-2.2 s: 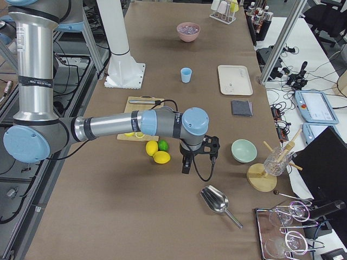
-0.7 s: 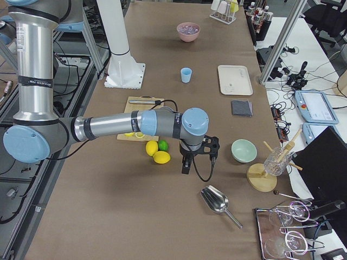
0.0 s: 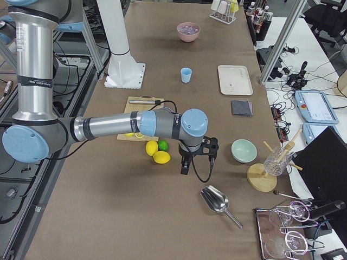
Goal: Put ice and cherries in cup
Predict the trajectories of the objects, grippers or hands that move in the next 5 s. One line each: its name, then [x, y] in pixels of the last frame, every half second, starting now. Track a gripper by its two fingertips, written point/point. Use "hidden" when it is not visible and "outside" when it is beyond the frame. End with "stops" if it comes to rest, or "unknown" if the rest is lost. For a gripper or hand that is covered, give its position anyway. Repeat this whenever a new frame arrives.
robot's left gripper: outside outside outside outside/[193, 1] [199, 2]/[195, 7] [197, 14]/[192, 18] [193, 23]/[188, 27] [194, 25]/[189, 29] [193, 26]/[189, 30] stops

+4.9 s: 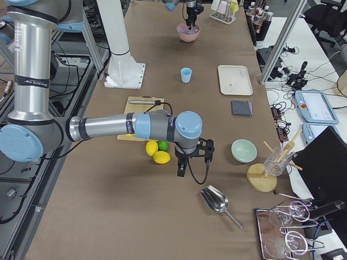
clear ice cube: [190, 29] [190, 29] [192, 28] [194, 28] [195, 29] [192, 43] [188, 57] [186, 67] [184, 71] hidden hidden
robot's left gripper: [193, 28]/[190, 31] [193, 29]/[190, 31] [192, 29]/[190, 30] [192, 26]/[191, 27] [197, 31]/[196, 31] [195, 46]/[195, 47] [191, 59]/[190, 60] [185, 69]/[185, 70] [186, 70]/[186, 71] [187, 69]/[186, 70] [187, 64]/[185, 67]

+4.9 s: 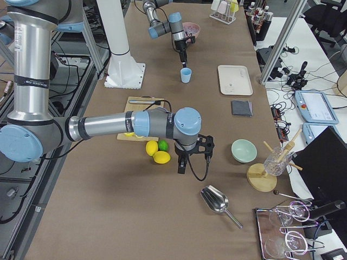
robot's left gripper: [186, 66]/[185, 69] [189, 52]/[189, 57] [192, 31]/[192, 38] [189, 25]/[188, 31] [188, 24]/[188, 30] [190, 27]/[189, 33] [192, 30]/[191, 35] [192, 30]/[191, 36] stops
robot's right gripper: [184, 151]/[182, 170] [185, 145]/[184, 164] [187, 142]/[187, 161] [188, 138]/[188, 157] stops

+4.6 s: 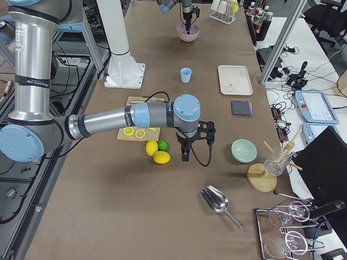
clear ice cube: [189, 32] [189, 32] [189, 32] [189, 32] [190, 31] [193, 29] [195, 29] [194, 38] [192, 48] [190, 58] [189, 66]
robot's left gripper: [189, 29]/[188, 35] [190, 31]/[188, 36] [190, 32]/[189, 36] [190, 32]/[189, 36] [189, 32]/[188, 35] [188, 28]/[188, 31] [195, 29]/[195, 31] [192, 42]/[193, 44] [185, 58]/[186, 60] [184, 64]/[185, 66] [187, 67]/[188, 70]

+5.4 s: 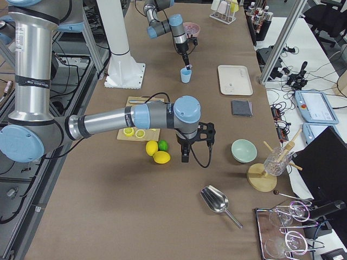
robot's left gripper: [188, 68]/[189, 71] [187, 65]/[189, 69] [193, 52]/[194, 57] [202, 29]/[203, 35] [207, 14]/[209, 21] [207, 16]/[209, 22] stops
robot's right gripper: [186, 140]/[186, 159] [187, 139]/[187, 158] [194, 124]/[195, 142] [197, 106]/[200, 121] [194, 99]/[197, 112] [191, 104]/[194, 115] [192, 112]/[194, 123] [191, 112]/[192, 123] [189, 113]/[190, 121] [189, 115]/[189, 120] [190, 117]/[190, 117]

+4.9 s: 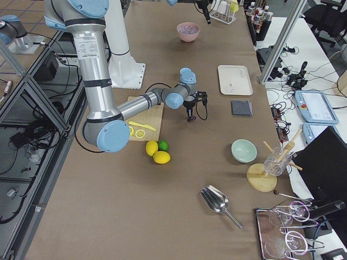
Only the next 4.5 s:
pair of dark cherries: [191, 119] [198, 102] [197, 89] [191, 77] [187, 70] hidden hidden hidden hidden [185, 74]
robot's left gripper: [207, 18]/[209, 25] [207, 19]/[209, 25] [207, 20]/[209, 27] [207, 21]/[209, 27] [207, 21]/[209, 27] [207, 21]/[209, 28] [206, 18]/[208, 25] [205, 3]/[205, 10] outside outside
robot's right gripper: [190, 117]/[190, 118] [194, 108]/[194, 108] [199, 79]/[199, 79] [189, 67]/[189, 67] [184, 70]/[184, 70] [183, 68]/[183, 71] [184, 62]/[185, 72] [194, 73]/[196, 83] [203, 101]/[208, 113] [195, 141]/[199, 157]

